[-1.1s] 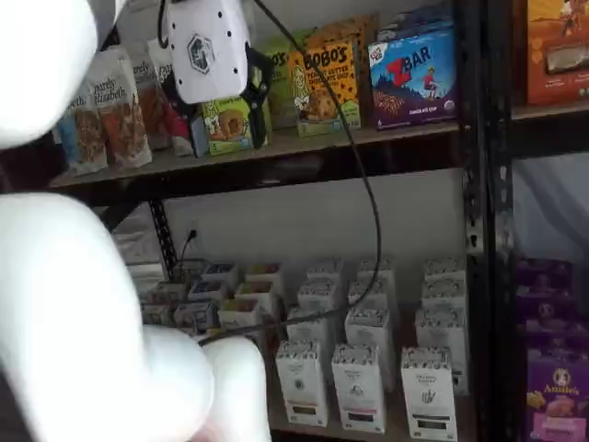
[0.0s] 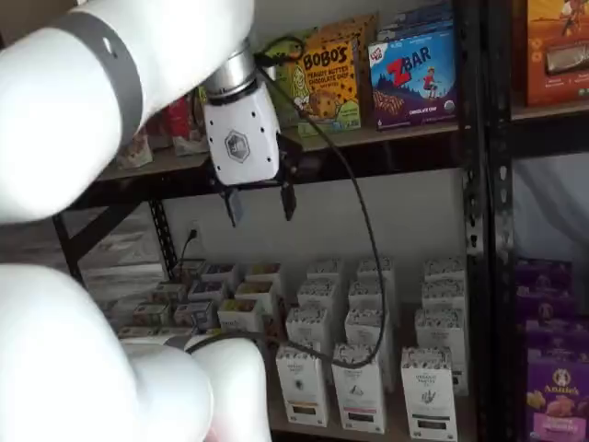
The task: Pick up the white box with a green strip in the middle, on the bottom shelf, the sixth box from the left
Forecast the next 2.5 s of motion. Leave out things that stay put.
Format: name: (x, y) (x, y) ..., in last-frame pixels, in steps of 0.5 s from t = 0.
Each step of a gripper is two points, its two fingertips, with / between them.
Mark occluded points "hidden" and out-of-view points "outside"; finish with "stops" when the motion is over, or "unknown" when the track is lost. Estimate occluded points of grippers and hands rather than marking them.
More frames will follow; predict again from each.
gripper: (240, 215)/(288, 209) (273, 273)/(319, 267) (290, 317)/(334, 313) (299, 343)/(341, 340) (307, 356)/(348, 353) (318, 368)/(357, 364)

